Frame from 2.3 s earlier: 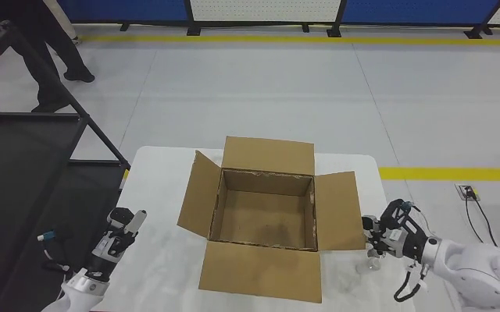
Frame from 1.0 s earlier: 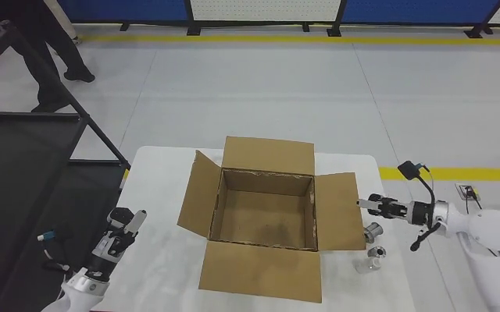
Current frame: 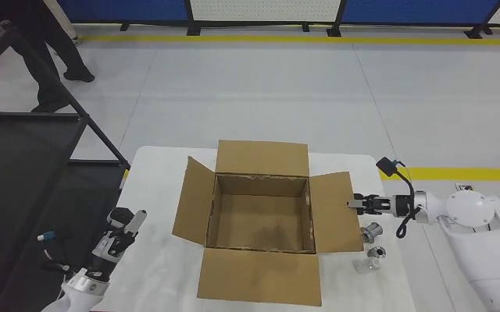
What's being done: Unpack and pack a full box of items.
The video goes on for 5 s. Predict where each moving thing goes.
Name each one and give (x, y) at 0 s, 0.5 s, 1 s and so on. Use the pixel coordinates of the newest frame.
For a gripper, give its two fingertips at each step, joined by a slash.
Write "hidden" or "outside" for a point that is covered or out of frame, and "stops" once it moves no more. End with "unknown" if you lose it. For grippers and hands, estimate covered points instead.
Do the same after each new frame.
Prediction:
flanged metal cylinder: (371, 232) (371, 232) (371, 232) (371, 232) (371, 232) (372, 229) (374, 226) (376, 224) (381, 226) (386, 229) (371, 234)
robot's right gripper: (347, 203)/(347, 203) (358, 197)/(367, 196) (398, 244)/(411, 224) (388, 235)/(417, 232) (366, 248)/(401, 230) (360, 241)/(392, 224) (361, 236)/(382, 225) (373, 218)/(388, 212) (383, 204)/(400, 198) (379, 230)/(396, 223) (364, 235)/(380, 229)

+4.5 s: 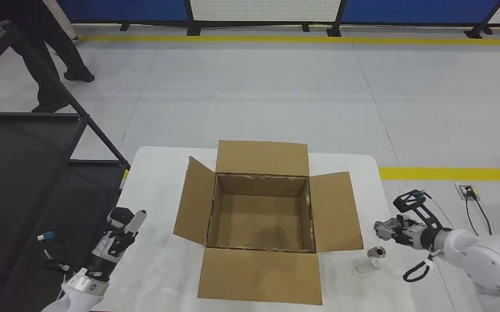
small white-capped plastic bottle: (368, 265) (368, 265) (368, 265) (368, 265) (368, 265) (368, 265) (368, 265) (370, 253) (375, 224) (380, 194) (302, 207)
flanged metal cylinder: (386, 229) (371, 234) (370, 234) (370, 233) (370, 233) (370, 233) (370, 233) (370, 233) (370, 233) (370, 233) hidden
robot's right gripper: (379, 230)/(396, 223) (364, 235)/(380, 229) (361, 237)/(379, 229) (365, 234)/(396, 221) (397, 267)/(422, 236) (393, 308)/(407, 265) (374, 291)/(389, 254) (367, 278)/(377, 254) (382, 243)/(385, 236) (381, 195)/(387, 190) (295, 211)/(301, 203)

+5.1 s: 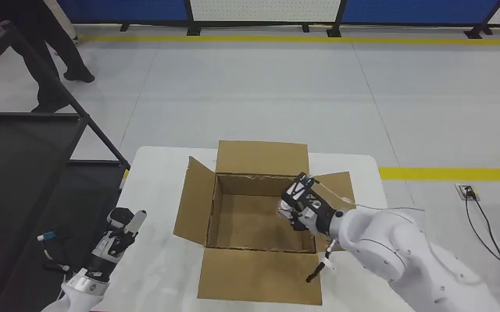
small white-capped plastic bottle: (287, 209) (257, 207) (255, 206) stops
robot's right gripper: (281, 209)/(287, 203) (253, 207)/(259, 201) (251, 207)/(257, 201) (244, 205)/(249, 200) (238, 208)/(252, 193) (234, 214)/(259, 182) (234, 231)/(255, 186) (233, 229)/(254, 183) (317, 206)/(362, 169) (375, 257)/(413, 237) (364, 266)/(397, 248)

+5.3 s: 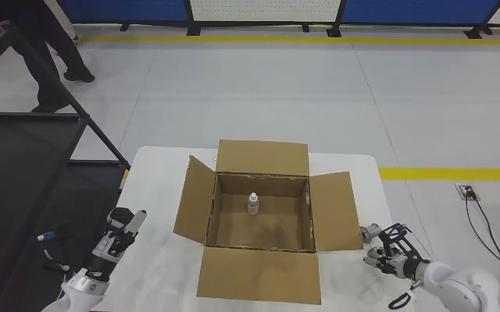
short metal coupling: (376, 253) (385, 243) (389, 207) (315, 200) (285, 203) (274, 206) stops
robot's right gripper: (363, 262)/(388, 248) (379, 247)/(385, 243) (399, 205)/(409, 202) (304, 201)/(311, 194) (266, 205)/(271, 199) (267, 209)/(273, 203) (265, 214)/(275, 203) (260, 218)/(275, 201) (268, 223)/(298, 187) (378, 213)/(433, 196) (366, 239)/(401, 226)

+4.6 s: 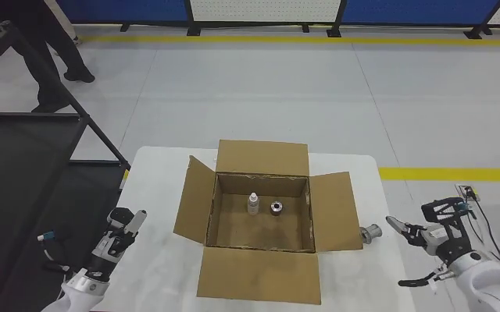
flanged metal cylinder: (370, 233) (370, 233) (370, 233) (371, 231) (377, 203) (348, 191) (309, 206) (270, 222) (259, 225) stops
robot's right gripper: (384, 220)/(437, 205) (363, 241)/(396, 228) (359, 241)/(390, 230) (360, 234)/(379, 227) (388, 196)/(405, 191) (305, 206)/(321, 185) (254, 225)/(266, 206) (255, 231)/(267, 214) (251, 235)/(263, 218) (248, 241)/(267, 213) (242, 236)/(265, 197)

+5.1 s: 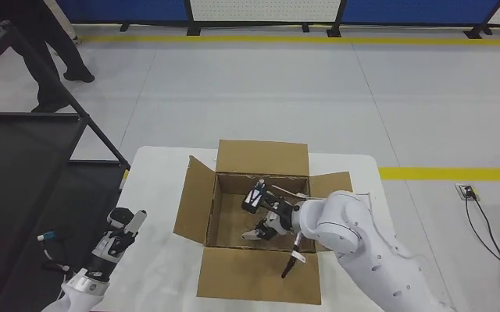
robot's left gripper: (124, 210)/(144, 213) (132, 215)/(153, 223) (168, 209)/(196, 221) (206, 215)/(237, 238) (220, 218)/(253, 241) (227, 221)/(261, 245) (221, 219)/(255, 237) (218, 221)/(251, 235) (213, 222)/(246, 235) (210, 222)/(242, 236) (188, 215)/(216, 231)
robot's right gripper: (243, 239)/(265, 196) (246, 245)/(266, 194) (290, 212)/(308, 178) (349, 213)/(356, 195) (358, 205)/(363, 198) (353, 208)/(353, 210) (335, 213)/(324, 215) (304, 214)/(295, 217) (282, 227)/(282, 222) (274, 236)/(279, 225) (277, 227)/(277, 213)

